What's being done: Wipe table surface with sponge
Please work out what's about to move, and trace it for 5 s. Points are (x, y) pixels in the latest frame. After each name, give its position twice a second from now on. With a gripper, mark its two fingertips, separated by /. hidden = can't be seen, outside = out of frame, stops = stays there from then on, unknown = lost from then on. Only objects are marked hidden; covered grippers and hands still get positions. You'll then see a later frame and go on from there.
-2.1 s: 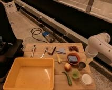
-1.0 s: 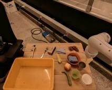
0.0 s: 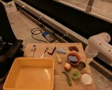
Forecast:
blue sponge: (73, 59) (73, 59) (73, 59) (73, 59) (73, 59) (73, 59) (73, 59) (73, 59) (73, 59) (74, 55) (71, 47)
robot's right gripper: (87, 64)/(84, 53) (82, 62)/(79, 52) (76, 61)/(73, 52) (77, 61)/(74, 52) (75, 62)/(73, 53) (73, 62)/(71, 54) (72, 62)/(69, 54) (71, 63)/(68, 55) (70, 61)/(69, 58) (71, 56)/(71, 55) (69, 47)/(69, 46)

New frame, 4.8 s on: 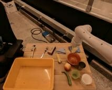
blue sponge: (74, 49) (66, 44) (66, 44) (62, 43) (52, 44) (48, 44) (44, 44) (37, 46) (36, 47) (36, 49) (38, 51)
robot's right gripper: (71, 50)/(71, 50) (63, 45)/(63, 44) (63, 45)/(63, 44) (59, 43)/(58, 43) (49, 45)/(49, 45) (46, 47)/(45, 46) (43, 46)/(42, 45) (35, 47)/(35, 47) (35, 49)/(34, 49) (35, 50)/(35, 50) (36, 54)/(35, 54)

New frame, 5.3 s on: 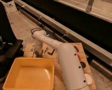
blue sponge: (39, 53) (39, 51) (39, 51) (37, 53) (41, 53) (40, 52) (38, 53) (40, 54) (38, 54) stops
robot's right gripper: (37, 54)/(36, 54) (38, 52)/(37, 52) (37, 52)/(36, 52) (35, 55)/(35, 54) (40, 55)/(39, 55) (39, 53)/(38, 53) (36, 55)/(35, 54) (38, 56)/(38, 55) (39, 53)/(38, 53) (34, 54)/(33, 54) (36, 56)/(35, 56)

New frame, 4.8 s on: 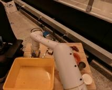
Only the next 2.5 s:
blue sponge: (35, 54) (40, 54) (40, 51) (37, 53) (40, 53) (42, 53)
robot's right gripper: (34, 56)/(34, 55) (38, 55)/(38, 55) (38, 53)/(38, 52) (36, 55)/(35, 54) (39, 55)/(38, 55) (39, 53)/(39, 52)

